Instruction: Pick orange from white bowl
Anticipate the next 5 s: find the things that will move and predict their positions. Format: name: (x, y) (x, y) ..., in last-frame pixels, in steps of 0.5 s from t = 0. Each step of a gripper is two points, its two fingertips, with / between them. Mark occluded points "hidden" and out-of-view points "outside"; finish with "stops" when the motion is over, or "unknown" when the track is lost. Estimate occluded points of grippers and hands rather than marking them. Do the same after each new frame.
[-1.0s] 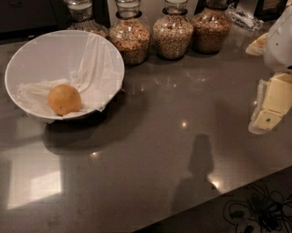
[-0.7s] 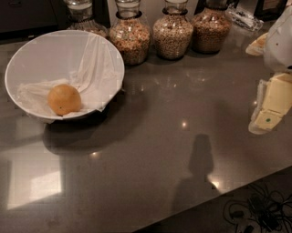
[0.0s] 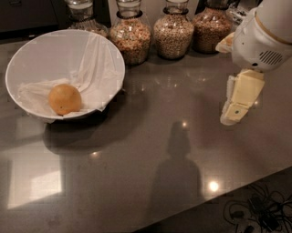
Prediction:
robot gripper: (218, 49)/(225, 122) (192, 40)/(203, 112) (183, 40)/(193, 111) (153, 32)/(165, 101) (122, 24)/(136, 91) (111, 24)/(126, 90) (105, 27)/(120, 92) (87, 30)/(107, 91) (73, 31)/(99, 90) (73, 34)/(98, 91) (67, 41)/(92, 96)

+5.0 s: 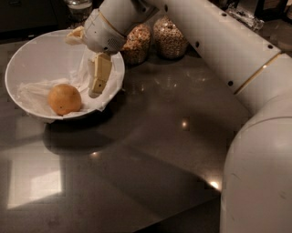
orange: (64, 100) (64, 100) (64, 100) (64, 100) (64, 100) (64, 100) (64, 100) (63, 100) (62, 101) (61, 95) (64, 90)
robot gripper: (67, 41)/(92, 96) (61, 56)/(80, 94) (52, 68)/(69, 99) (45, 76)/(63, 108) (43, 81)/(61, 112) (47, 86)/(63, 115) (52, 89)/(65, 116) (52, 90)/(63, 116) (52, 91)/(63, 116) (49, 85)/(61, 111) (51, 79)/(64, 106)

